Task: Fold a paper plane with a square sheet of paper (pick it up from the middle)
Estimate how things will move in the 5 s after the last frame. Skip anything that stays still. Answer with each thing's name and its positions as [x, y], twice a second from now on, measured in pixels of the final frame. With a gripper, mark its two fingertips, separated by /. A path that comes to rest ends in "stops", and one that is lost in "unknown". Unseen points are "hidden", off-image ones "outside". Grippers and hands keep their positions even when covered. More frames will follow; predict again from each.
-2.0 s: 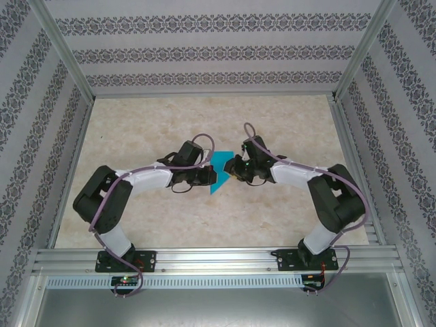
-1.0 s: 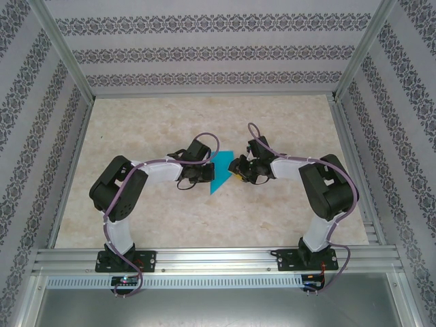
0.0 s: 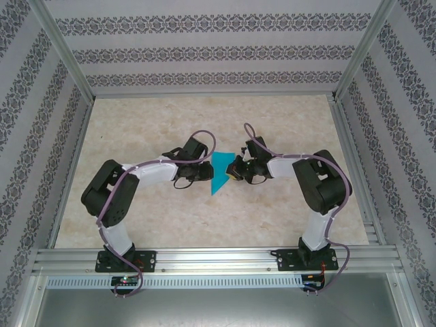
robot's left gripper: [207, 176]/[211, 175] [198, 168]/[212, 169] [190, 162]/[206, 167] [201, 168]/[214, 176] [213, 172]/[219, 180] [215, 175]/[217, 177] [218, 177]/[220, 179] [219, 178]/[221, 179] [219, 181]/[221, 182] [218, 181]/[223, 182] [213, 182]/[218, 183]
robot's right gripper: [226, 174]/[226, 174] [223, 165]/[223, 165] [224, 154]/[224, 154] [226, 163]/[226, 163] [224, 166]/[224, 166] [221, 159]/[227, 169] [232, 161]/[240, 169] [227, 168]/[234, 172] [225, 168]/[231, 171] stops

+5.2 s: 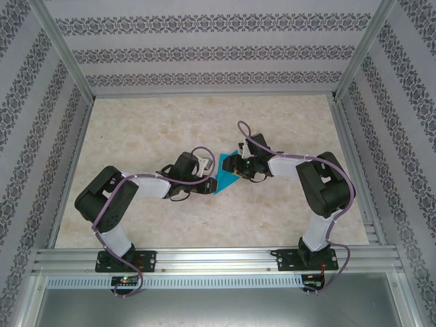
robot's left gripper: [213, 186]/[217, 187] [215, 188]/[217, 188] [215, 187]/[219, 187] [217, 182]/[221, 183] [220, 182]/[220, 182] [221, 182]/[222, 182] [222, 184]/[223, 184] [218, 183]/[223, 183] [213, 176]/[216, 176] [219, 179]/[221, 179] [220, 181]/[221, 180]

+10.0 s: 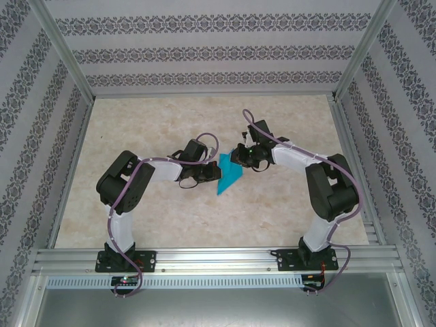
robot's left gripper: [220, 177]/[220, 177] [220, 177]/[220, 177] [220, 177]/[221, 176] [221, 167]/[222, 167] [223, 177]/[224, 177] [222, 182]/[223, 181] stops
robot's right gripper: [231, 161]/[233, 162] [227, 169]/[227, 170] [227, 171]/[228, 171] [227, 171]/[228, 171] [227, 171]/[228, 171] [227, 171]/[228, 171] [227, 169]/[228, 169] [224, 163]/[225, 163] [232, 162]/[233, 163] [243, 155]/[243, 155] [229, 164]/[229, 164]

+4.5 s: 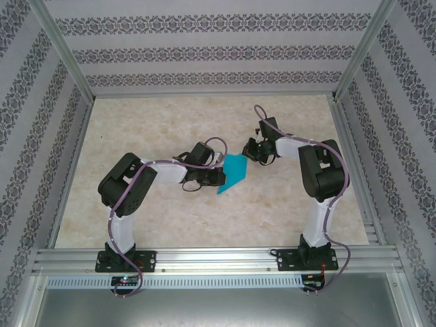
robot's left gripper: [224, 183]/[224, 183] [224, 183]/[224, 183] [224, 183]/[224, 183] [224, 183]/[224, 183] [224, 183]/[224, 183] [226, 183]/[227, 183] [224, 190]/[225, 190] [221, 194]/[222, 194] [218, 192]/[219, 192] [225, 187]/[226, 187] [220, 195]/[220, 195]
robot's right gripper: [242, 155]/[243, 155] [229, 163]/[229, 164] [236, 163]/[236, 163] [242, 152]/[243, 152] [226, 172]/[226, 172] stops

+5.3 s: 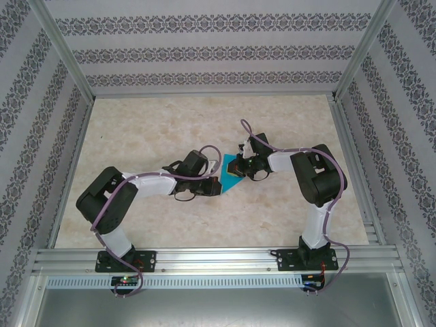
turquoise folded paper: [233, 171] [233, 171] [233, 171] [233, 171] [233, 171] [234, 169] [240, 162] [244, 157] [232, 170] stops
robot's right gripper: [227, 172]/[227, 172] [227, 172]/[227, 172] [223, 175]/[223, 175] [221, 182]/[221, 182] [221, 182]/[221, 182] [221, 182]/[221, 182] [228, 170]/[228, 170] [230, 165]/[230, 165] [220, 180]/[221, 180] [221, 180]/[221, 180] [230, 169]/[230, 169]

